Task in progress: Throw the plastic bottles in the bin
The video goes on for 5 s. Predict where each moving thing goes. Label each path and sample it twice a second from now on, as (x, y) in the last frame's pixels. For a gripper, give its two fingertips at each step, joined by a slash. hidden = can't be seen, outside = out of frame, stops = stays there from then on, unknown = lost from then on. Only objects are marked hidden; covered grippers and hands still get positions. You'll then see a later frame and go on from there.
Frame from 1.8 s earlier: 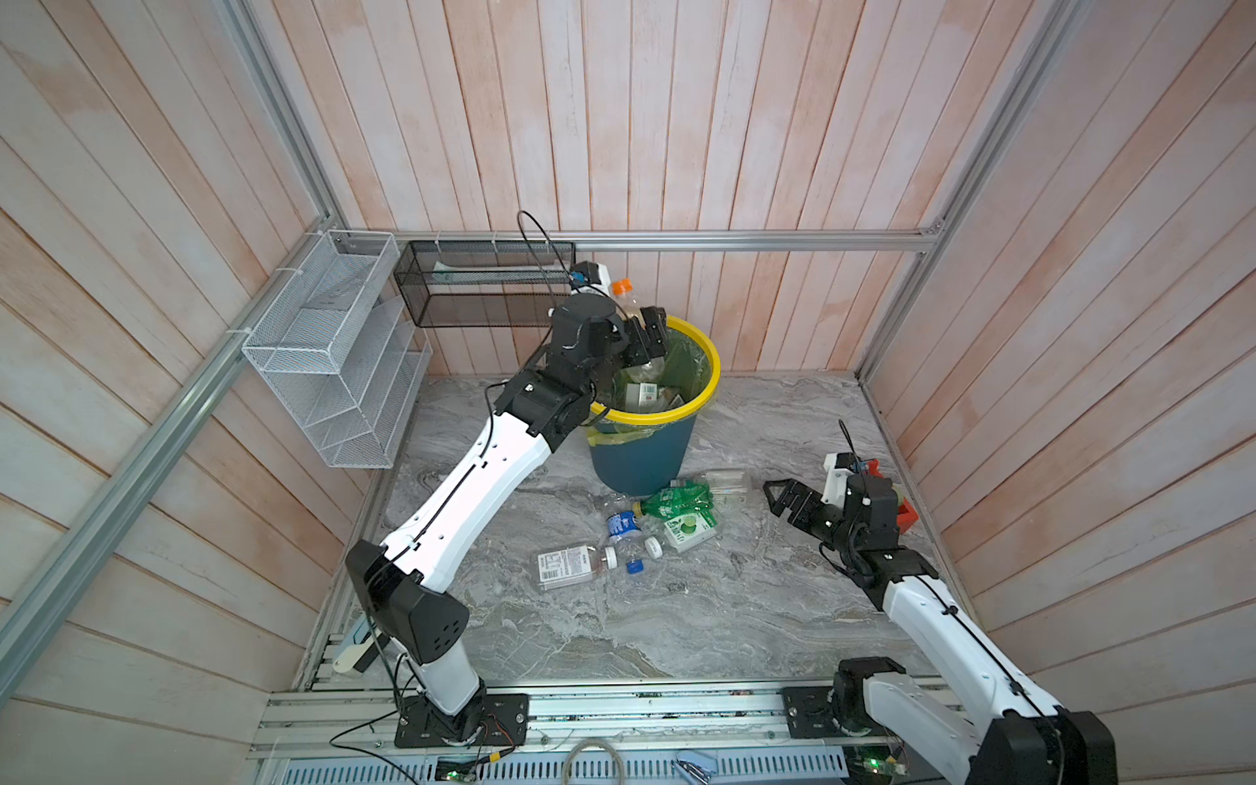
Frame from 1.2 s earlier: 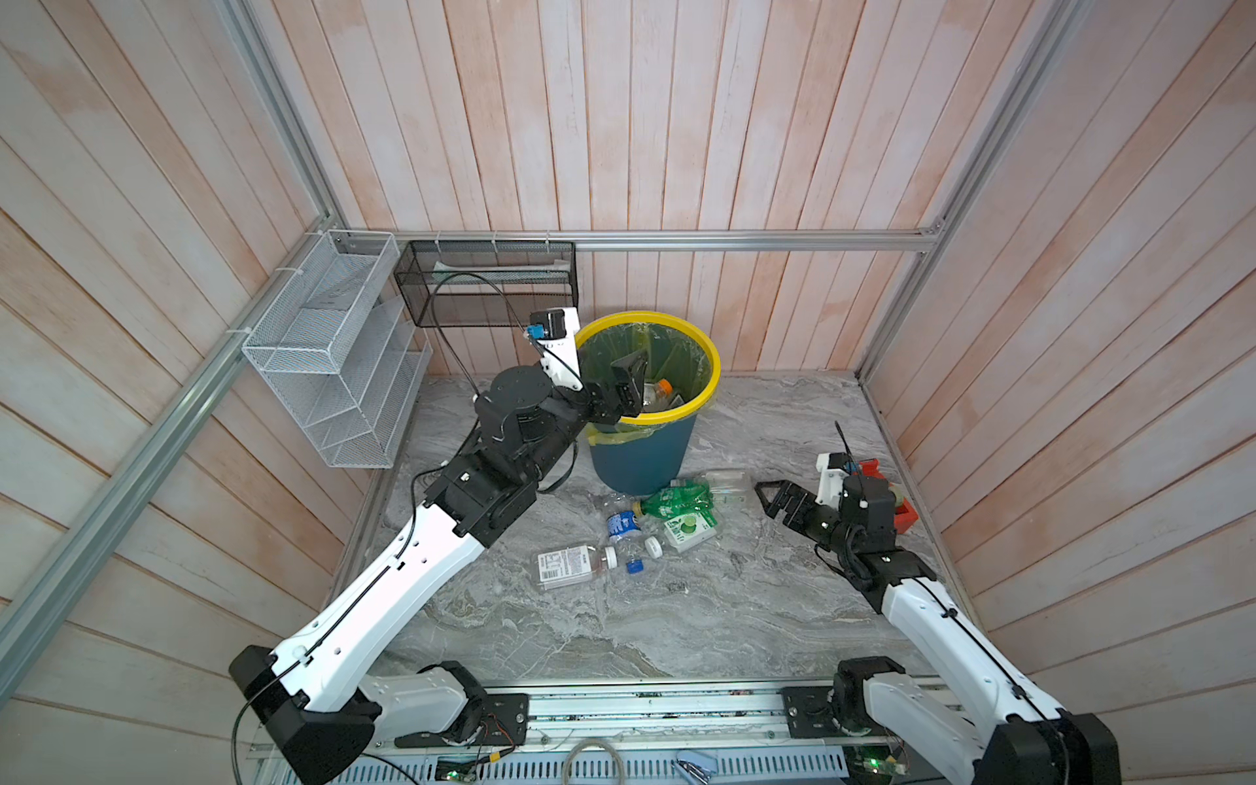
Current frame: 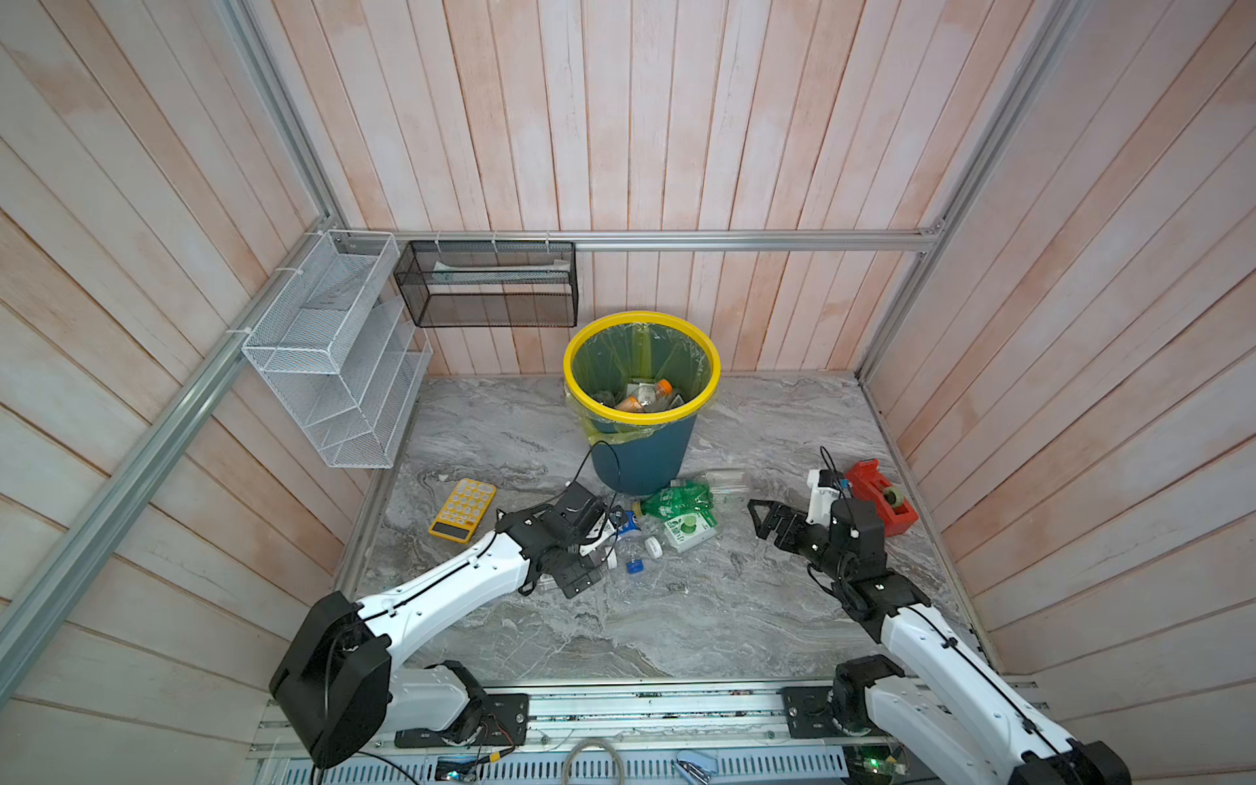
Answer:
clear bottle with white label: (573, 565) (573, 565) (575, 544) (528, 410) (622, 329) (622, 379) stops
clear bottle with blue label: (624, 534) (624, 534) (624, 534) (624, 534) (624, 534) (624, 534) (624, 534) (624, 534) (624, 534) (616, 535) (595, 539)
robot's left gripper: (561, 528)/(586, 574) (559, 553)/(576, 591) (565, 543)/(580, 566) (519, 402)/(557, 419) (609, 309)/(661, 329) (568, 301)/(634, 323) (556, 430)/(613, 446) (561, 504)/(611, 510) (592, 524)/(638, 527) (596, 526)/(627, 527) (566, 539)/(600, 541)
robot's right gripper: (751, 503)/(787, 515) (759, 508)/(795, 520) (760, 513)/(798, 527) (766, 508)/(805, 523) (767, 499)/(806, 513) (771, 495)/(811, 508) (738, 500)/(774, 513) (725, 512)/(760, 526) (736, 512)/(774, 527) (745, 517)/(784, 532) (750, 515)/(788, 531)

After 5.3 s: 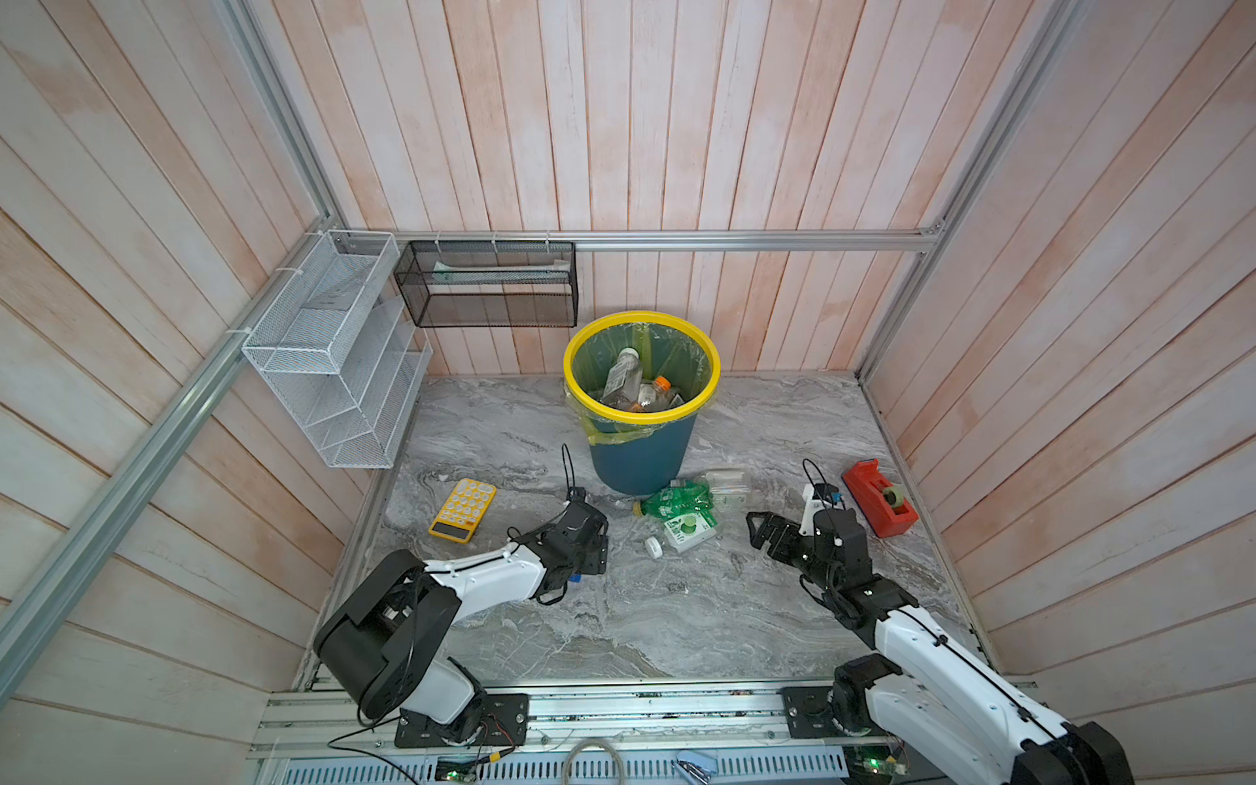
clear bottle with blue label: (583, 542) (558, 491) (532, 438) (620, 375) (679, 392) stops
bottle with green and white label: (683, 532) (683, 532) (683, 532) (683, 532) (683, 532) (683, 532) (683, 532) (683, 532) (684, 532) (686, 531) (710, 546)
robot's left gripper: (564, 544)/(601, 548) (573, 536)/(600, 539) (524, 446)/(554, 446) (609, 351)/(661, 361) (582, 370)/(640, 383) (569, 469)/(621, 481) (582, 518)/(628, 528) (587, 523)/(631, 532) (603, 532)/(645, 543) (656, 529)/(694, 549) (695, 562)/(729, 584)
robot's right gripper: (749, 515)/(788, 531) (751, 514)/(789, 530) (755, 515)/(793, 531) (749, 516)/(785, 528) (754, 519)/(792, 533) (727, 517)/(762, 528) (698, 527)/(732, 540) (711, 523)/(736, 529) (742, 524)/(776, 533) (749, 523)/(787, 536) (756, 518)/(793, 532)

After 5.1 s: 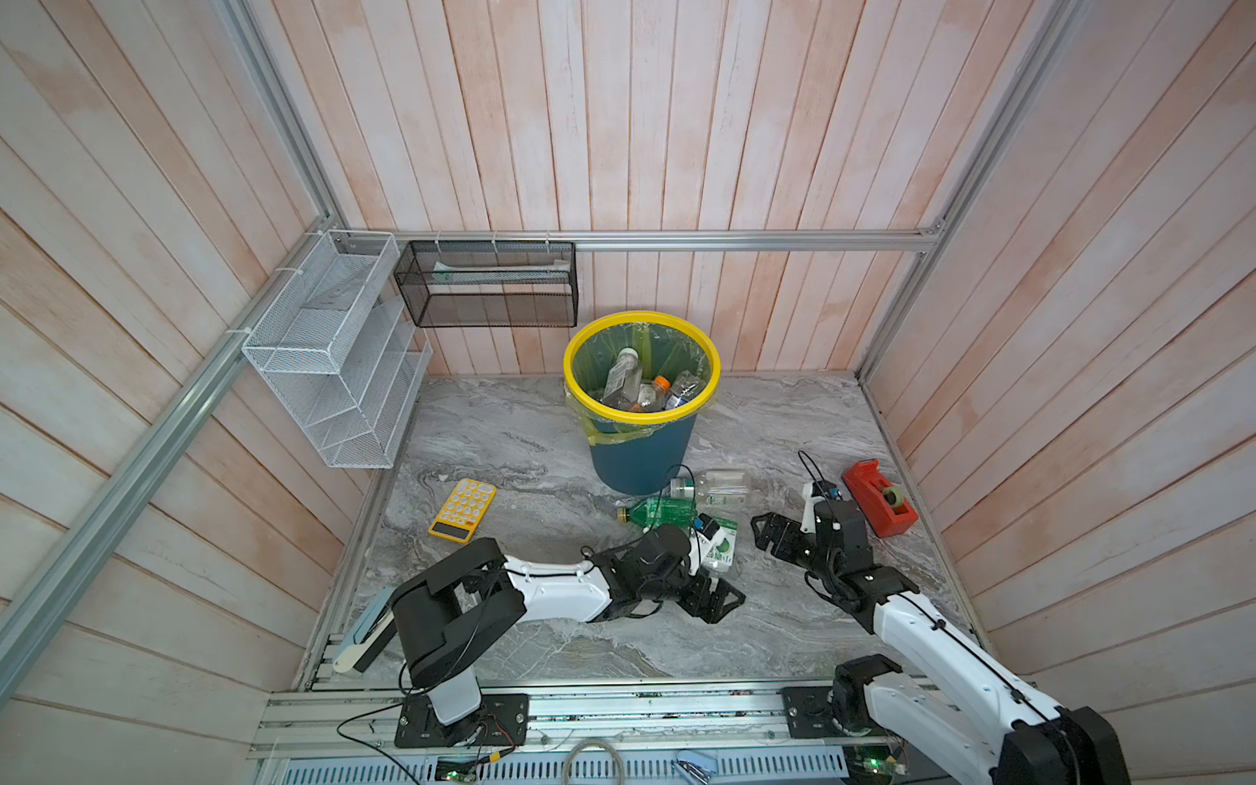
bottle with green and white label: (716, 549) (722, 553) (728, 555) (742, 540) (783, 391) (703, 380) (656, 373) stops
clear bottle with teal neck band: (712, 487) (712, 487) (712, 487) (712, 487) (712, 487) (712, 487) (712, 487) (712, 487) (718, 487) (733, 489) (748, 491)
robot's left gripper: (710, 574)/(743, 598) (686, 542)/(725, 565) (608, 554)/(652, 567) (580, 551)/(626, 556) (563, 557)/(609, 557) (579, 558)/(626, 559) (576, 555)/(623, 557) (577, 558)/(625, 561) stops
robot's right gripper: (753, 520)/(791, 535) (716, 544)/(759, 553) (700, 539)/(742, 543) (723, 524)/(755, 526) (760, 371)/(792, 376) (663, 334)/(707, 335) (747, 395)/(793, 400) (732, 477)/(774, 471) (712, 479)/(743, 460) (705, 499)/(729, 482) (731, 507)/(755, 500)

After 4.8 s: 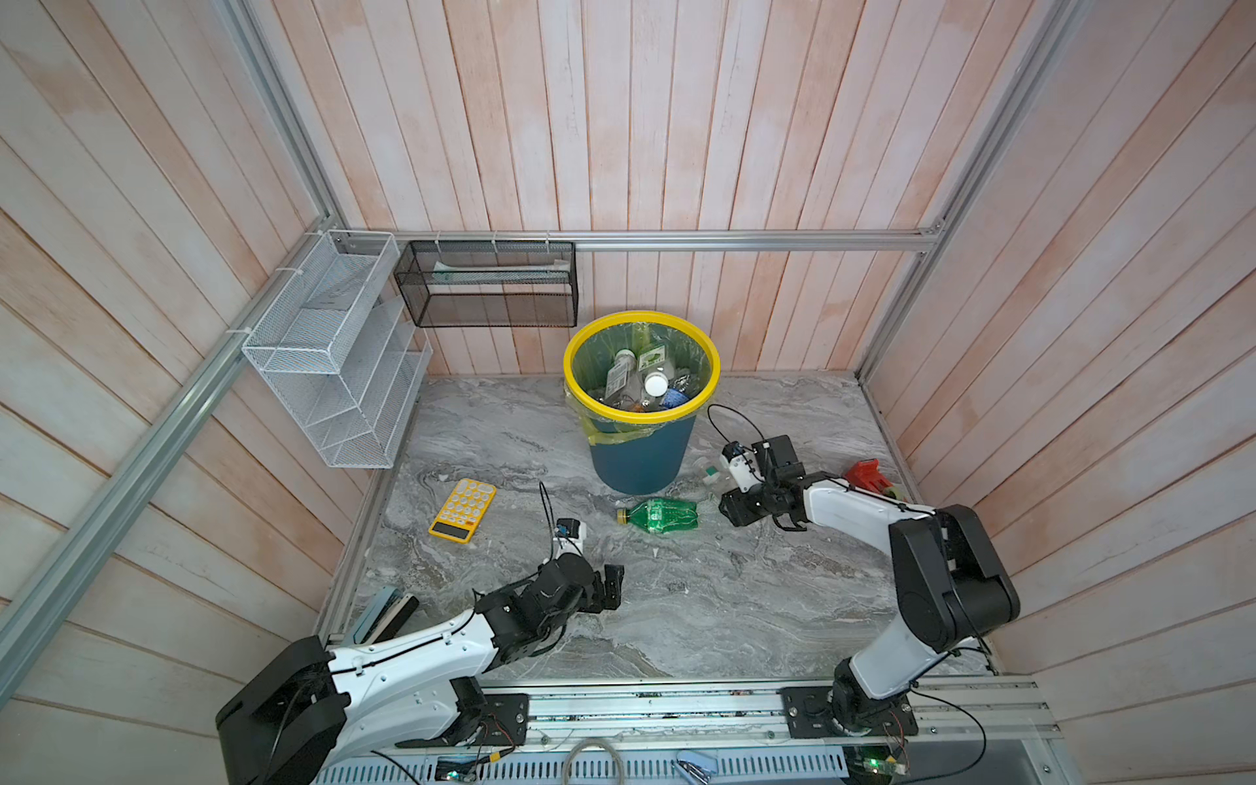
clear bottle with teal neck band: (742, 491) (757, 491) (754, 489) (767, 491) (760, 401) (650, 343) (596, 373) (603, 383) stops
green bottle with yellow cap: (659, 514) (659, 514) (659, 514) (659, 514) (659, 514) (659, 514) (659, 514) (659, 514) (659, 514) (648, 519) (629, 527)
robot's right gripper: (720, 509)/(741, 499) (730, 510)/(767, 504) (727, 507)/(762, 498) (739, 507)/(763, 501) (775, 393)/(799, 393) (636, 340)/(667, 339) (700, 339)/(741, 339) (708, 470)/(747, 468) (687, 506)/(719, 503) (666, 513)/(688, 509) (638, 564)/(659, 555)

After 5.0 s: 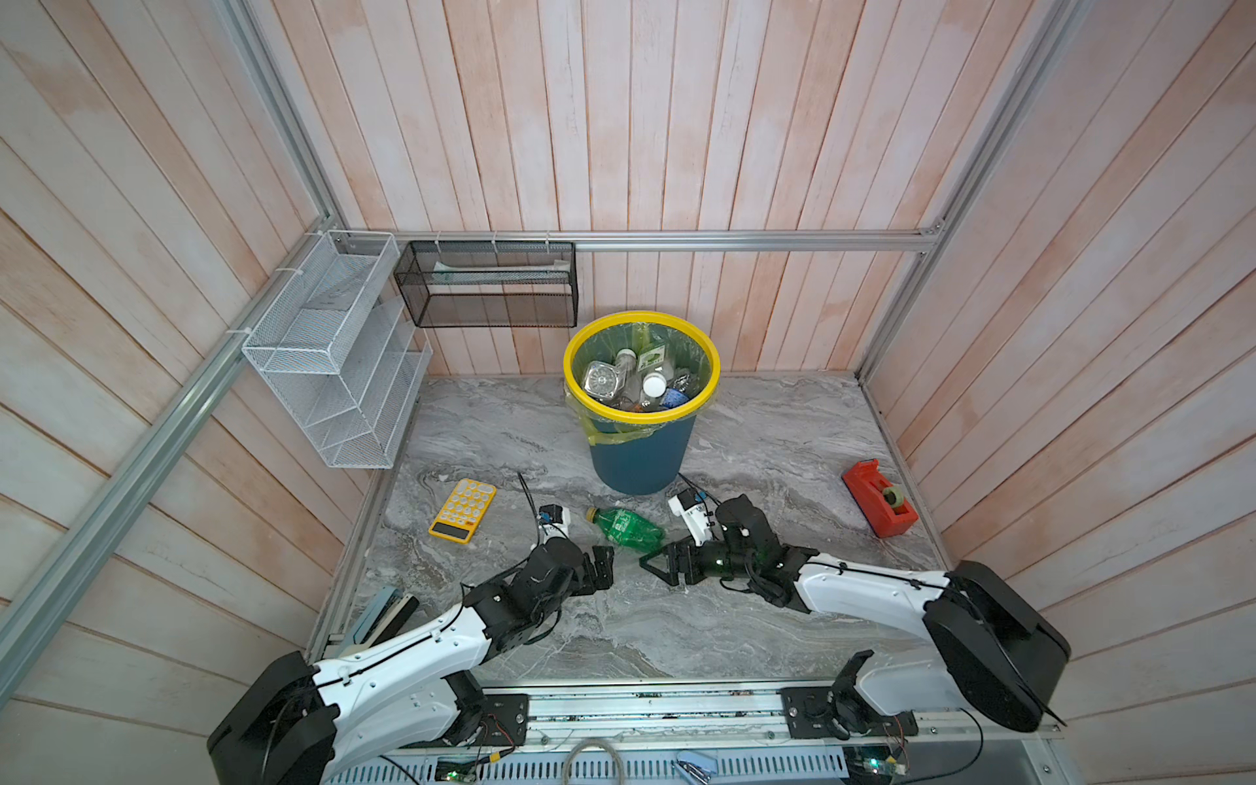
green bottle with yellow cap: (628, 528) (630, 528) (632, 528) (634, 526) (631, 525) (627, 530) (641, 539) (653, 549) (653, 549) (671, 536) (708, 459)
robot's left gripper: (567, 556)/(612, 551) (602, 540)/(648, 533) (607, 541)/(650, 529) (603, 543)/(645, 529) (554, 555)/(596, 534) (524, 571)/(564, 547) (518, 574)/(558, 549) (520, 576)/(560, 552) (519, 580)/(560, 556) (517, 582)/(558, 558) (518, 568)/(563, 551)
robot's right gripper: (640, 562)/(662, 553) (686, 537)/(717, 532) (720, 544)/(757, 541) (709, 550)/(745, 542) (649, 533)/(682, 506) (632, 552)/(652, 529) (652, 565)/(670, 548) (666, 586)/(696, 561) (651, 576)/(678, 548) (658, 562)/(679, 541) (727, 480)/(757, 466)

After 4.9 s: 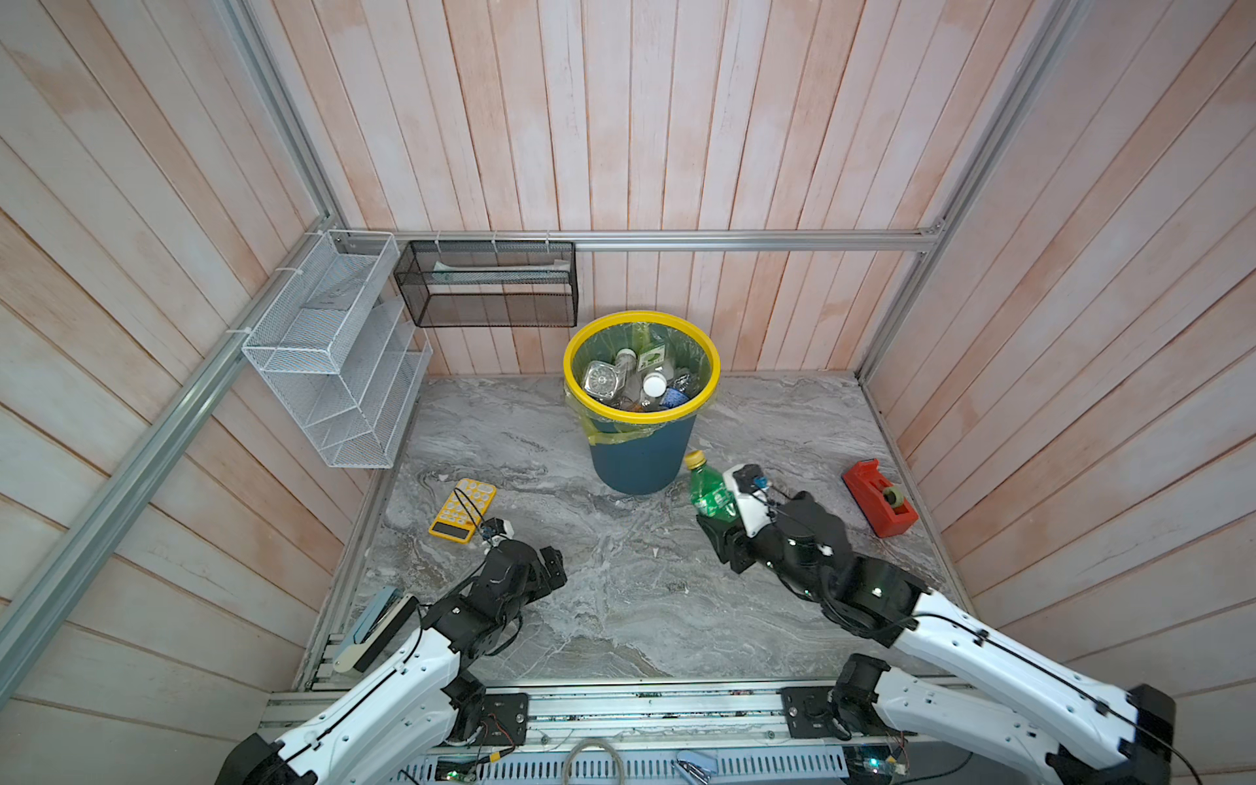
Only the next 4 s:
green bottle with yellow cap: (714, 498) (691, 350) (663, 355) stops
robot's left gripper: (516, 575)/(559, 555) (525, 566)/(571, 552) (519, 561)/(565, 547) (511, 561)/(559, 547) (490, 541)/(540, 526) (472, 513)/(525, 502) (432, 525)/(484, 507) (446, 480)/(493, 471) (454, 476)/(501, 471)
robot's right gripper: (698, 517)/(725, 500) (697, 347)/(731, 337) (666, 343)/(715, 329) (743, 382)/(796, 374) (789, 467)/(842, 469) (801, 479)/(852, 487) (793, 478)/(842, 483) stops

